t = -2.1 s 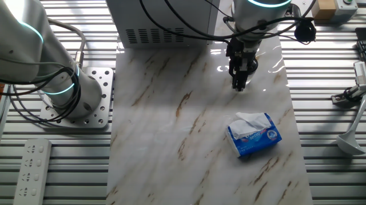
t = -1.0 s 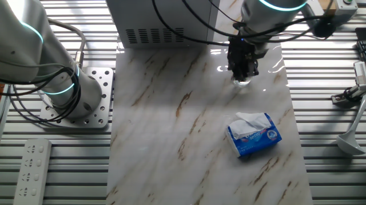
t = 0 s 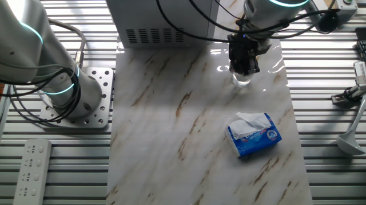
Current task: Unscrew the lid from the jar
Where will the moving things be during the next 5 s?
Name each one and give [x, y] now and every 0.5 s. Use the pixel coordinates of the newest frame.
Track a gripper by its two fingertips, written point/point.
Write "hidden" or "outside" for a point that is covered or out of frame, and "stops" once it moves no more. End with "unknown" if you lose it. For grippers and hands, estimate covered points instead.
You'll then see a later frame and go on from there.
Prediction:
gripper: [234, 69]/[234, 69] [238, 61]/[240, 66] [243, 51]/[251, 67] [250, 49]/[256, 61] [248, 46]/[256, 63] [249, 48]/[258, 64] [250, 45]/[260, 64] [250, 44]/[259, 66] [251, 46]/[256, 68] [250, 48]/[254, 70] [249, 49]/[253, 71]

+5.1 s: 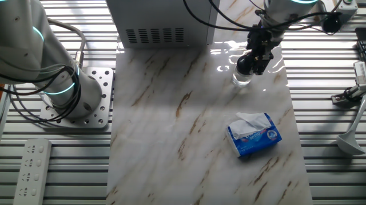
gripper: [249, 49]/[253, 71] [249, 51]/[253, 72] [249, 51]/[252, 73] [248, 52]/[251, 73] [246, 56]/[249, 72] [246, 56]/[250, 72] [246, 56]/[250, 72] [245, 56]/[251, 72] [243, 56]/[252, 72] [242, 57]/[254, 71] [240, 58]/[255, 70]

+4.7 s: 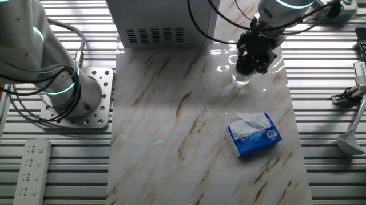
gripper: [241, 57]/[254, 71] [240, 58]/[255, 70] [239, 60]/[256, 68] [238, 61]/[256, 67] [238, 62]/[257, 67] [238, 63]/[257, 66] [238, 64]/[257, 65] [239, 65]/[257, 64] [238, 65]/[257, 65] [234, 63]/[261, 64] [235, 62]/[260, 66]

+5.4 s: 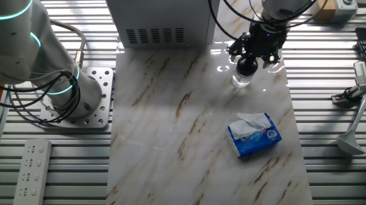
gripper: [234, 60]/[262, 66] [234, 57]/[263, 68] [237, 56]/[260, 71] [237, 56]/[259, 71] [237, 56]/[259, 71] [237, 56]/[259, 71] [237, 56]/[257, 71] [239, 54]/[255, 72] [240, 53]/[253, 73] stops

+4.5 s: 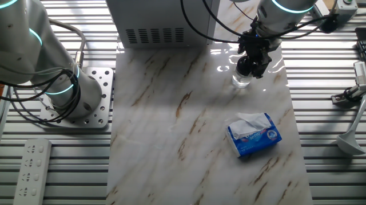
gripper: [241, 53]/[251, 74] [242, 54]/[250, 75] [242, 54]/[250, 75] [243, 56]/[249, 73] [242, 57]/[250, 73] [240, 58]/[252, 72] [238, 59]/[253, 71] [238, 59]/[254, 70] stops

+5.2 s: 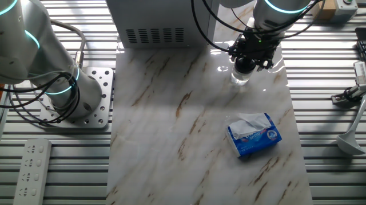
gripper: [236, 60]/[256, 69] [235, 58]/[257, 70] [234, 53]/[259, 71] [237, 50]/[259, 71] [242, 52]/[257, 71] [243, 52]/[255, 72] [244, 51]/[254, 72] [246, 51]/[252, 72] [247, 52]/[251, 73] [247, 54]/[250, 71] [246, 54]/[251, 71]

